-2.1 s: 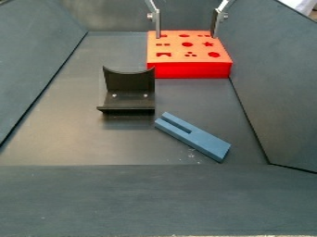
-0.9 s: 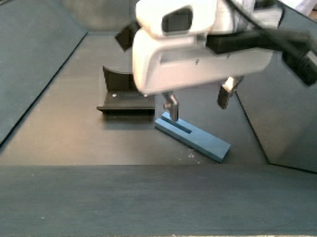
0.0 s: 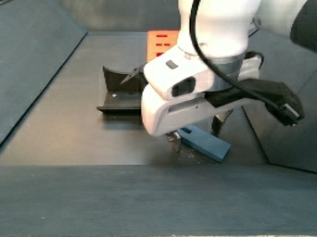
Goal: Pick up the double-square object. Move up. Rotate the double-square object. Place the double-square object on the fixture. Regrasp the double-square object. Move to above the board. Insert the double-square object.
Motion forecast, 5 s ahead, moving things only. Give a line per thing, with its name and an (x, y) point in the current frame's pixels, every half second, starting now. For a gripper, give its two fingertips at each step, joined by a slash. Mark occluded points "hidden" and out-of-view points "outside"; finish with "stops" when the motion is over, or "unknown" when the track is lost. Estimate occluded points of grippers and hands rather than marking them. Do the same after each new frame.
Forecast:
blue two-pronged block: (192, 136) (194, 136) (195, 135) (197, 135) (201, 124) (203, 94) (203, 76) (204, 73) (205, 71) (207, 71) (209, 73)
gripper: (179, 146)/(213, 132) (188, 142)/(204, 136) (190, 141)/(205, 135) (190, 140)/(205, 134) (191, 128)/(208, 122) (194, 103)/(210, 97) (194, 77)/(210, 74) (193, 76)/(212, 76) (193, 74)/(212, 78) (194, 73)/(211, 79) (196, 72)/(209, 80)

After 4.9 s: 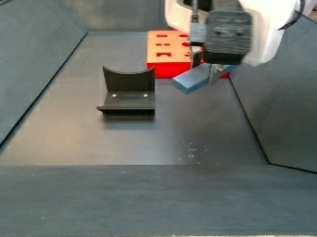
blue two-pronged block: (209, 72) (212, 74) (213, 75) (213, 76) (212, 78) (211, 79) (210, 79) (207, 89) (204, 100) (200, 115) (199, 118)
gripper: (196, 72)/(210, 80) (198, 71)/(207, 81) (201, 71)/(204, 81) (205, 71)/(200, 81) (207, 72)/(197, 80) (210, 73)/(195, 78) (211, 75)/(193, 77) (212, 78)/(194, 79) (208, 97)/(191, 97) (205, 111)/(189, 112) (215, 105)/(179, 105)

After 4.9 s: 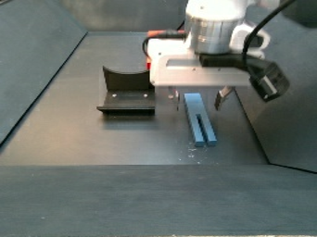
gripper: (214, 108)/(178, 108) (219, 90)/(180, 90) (223, 73)/(183, 76) (217, 74)/(186, 85) (212, 71)/(191, 89) (205, 70)/(198, 91) (199, 69)/(206, 92) (192, 69)/(213, 91) (187, 71)/(219, 89) (183, 74)/(222, 86) (182, 77)/(223, 82)

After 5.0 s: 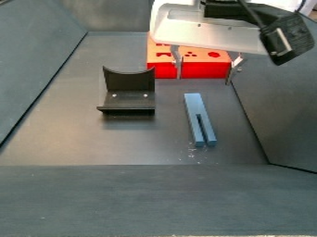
blue two-pronged block: (199, 118) (199, 118) (199, 117) (199, 115) (200, 109) (203, 94) (204, 73) (195, 60) (186, 46) (174, 35) (155, 33)
gripper: (182, 77)/(223, 82) (182, 81)/(223, 82) (181, 98)/(219, 99) (179, 112)/(215, 113) (188, 106)/(205, 107) (190, 90)/(208, 90) (193, 69)/(212, 70) (198, 42)/(219, 44) (183, 36)/(203, 36) (162, 34)/(181, 35) (145, 34)/(164, 35)

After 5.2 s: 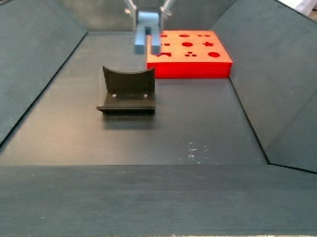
blue two-pronged block: (148, 31) (134, 28) (126, 29) (129, 34) (130, 67) (128, 73) (129, 76) stops
gripper: (139, 31)/(158, 32) (125, 24)/(144, 25) (117, 22)/(136, 23) (119, 26)/(137, 26) (120, 57)/(137, 57) (120, 70)/(136, 69) (109, 70)/(145, 70) (104, 47)/(143, 46) (100, 21)/(141, 20) outside outside

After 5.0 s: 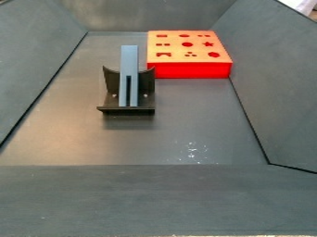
blue two-pronged block: (129, 75) (129, 75) (129, 75) (129, 75) (129, 75) (129, 75) (129, 75) (129, 75) (130, 70) (137, 45) (140, 27)
gripper: outside outside outside outside outside outside (108, 31)/(146, 28) (111, 57)/(146, 55) (123, 62)/(138, 61) (129, 37)/(145, 36) (133, 6)/(150, 5)

